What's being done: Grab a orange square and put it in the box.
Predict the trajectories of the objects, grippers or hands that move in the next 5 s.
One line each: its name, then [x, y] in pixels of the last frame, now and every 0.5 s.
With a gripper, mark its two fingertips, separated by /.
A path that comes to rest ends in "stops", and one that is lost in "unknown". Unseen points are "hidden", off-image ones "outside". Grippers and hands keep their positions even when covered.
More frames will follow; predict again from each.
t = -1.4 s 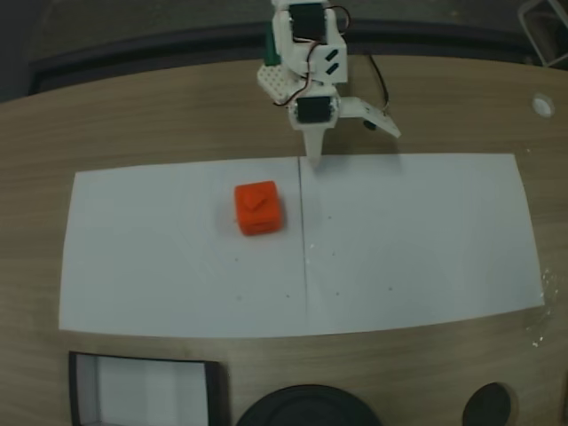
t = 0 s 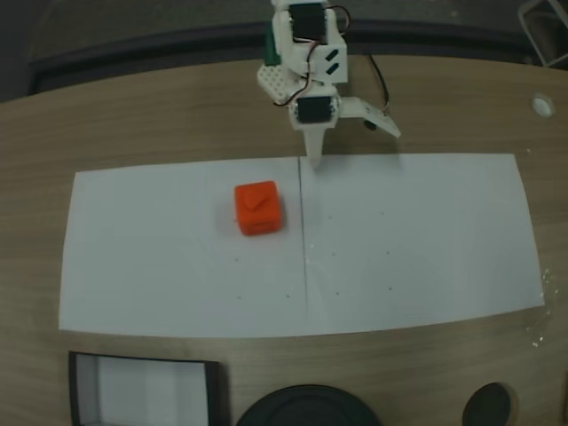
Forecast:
orange cube: [258, 209] [258, 209] [258, 209] [258, 208] [259, 206] [217, 261] [175, 378] [126, 395] [133, 390] [139, 385] [139, 385]
gripper: [320, 182]/[320, 182] [292, 165]/[289, 166] [269, 175]/[270, 153] [253, 210]/[262, 164] [253, 230]/[256, 205] [209, 283]/[216, 267] [162, 397]/[171, 383] [107, 411]/[121, 401] [103, 401]/[131, 385] [116, 380]/[130, 372] [241, 164]/[242, 164]

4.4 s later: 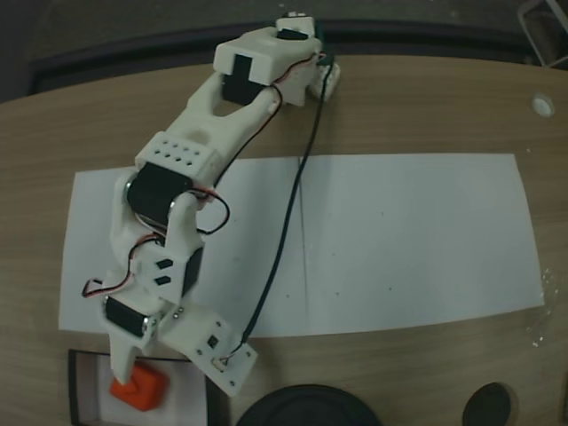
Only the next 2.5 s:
gripper: [118, 389]/[140, 373] [240, 225]/[240, 225] [280, 19]/[280, 19] [274, 63]/[274, 63] [275, 172]/[275, 172] unknown

